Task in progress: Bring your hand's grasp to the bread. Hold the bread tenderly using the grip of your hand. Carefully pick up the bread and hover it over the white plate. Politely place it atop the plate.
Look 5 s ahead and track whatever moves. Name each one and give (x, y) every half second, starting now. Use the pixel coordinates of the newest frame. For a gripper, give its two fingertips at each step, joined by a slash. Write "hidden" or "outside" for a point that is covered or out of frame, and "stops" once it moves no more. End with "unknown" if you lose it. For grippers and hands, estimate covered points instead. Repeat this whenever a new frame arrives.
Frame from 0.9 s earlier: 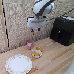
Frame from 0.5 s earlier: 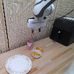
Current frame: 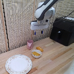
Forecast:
golden bread piece: (40, 49) (40, 49) (40, 49) (40, 49) (40, 49) (40, 49) (40, 49) (40, 45) (41, 37) (38, 33) (32, 35)
gripper: (42, 33)/(36, 34) (43, 37)/(38, 38) (45, 41)/(40, 43) (45, 46)/(40, 47) (45, 49)/(40, 50) (45, 49)/(40, 50) (43, 48)/(40, 49) (43, 44)/(40, 45) (45, 36)/(42, 37) (42, 31)/(39, 32) (35, 34)/(32, 35)

